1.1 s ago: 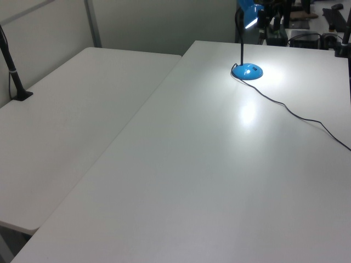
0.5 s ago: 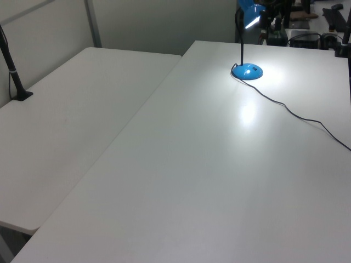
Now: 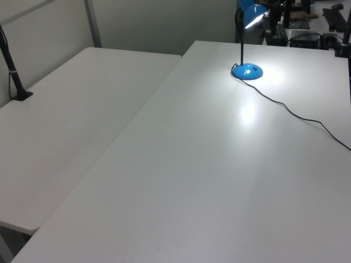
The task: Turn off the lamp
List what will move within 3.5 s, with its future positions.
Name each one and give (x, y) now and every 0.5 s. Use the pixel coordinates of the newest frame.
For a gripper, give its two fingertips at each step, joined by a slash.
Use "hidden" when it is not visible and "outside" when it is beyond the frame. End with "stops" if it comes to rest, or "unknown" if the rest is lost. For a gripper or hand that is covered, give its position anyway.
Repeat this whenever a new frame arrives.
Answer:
gripper: (272, 35)/(269, 38) (260, 52)/(260, 52) (258, 62)/(258, 62) (258, 66)/(257, 66) (256, 64)/(256, 64) (255, 67)/(255, 67) (255, 68)/(255, 68) (257, 69)/(257, 69)

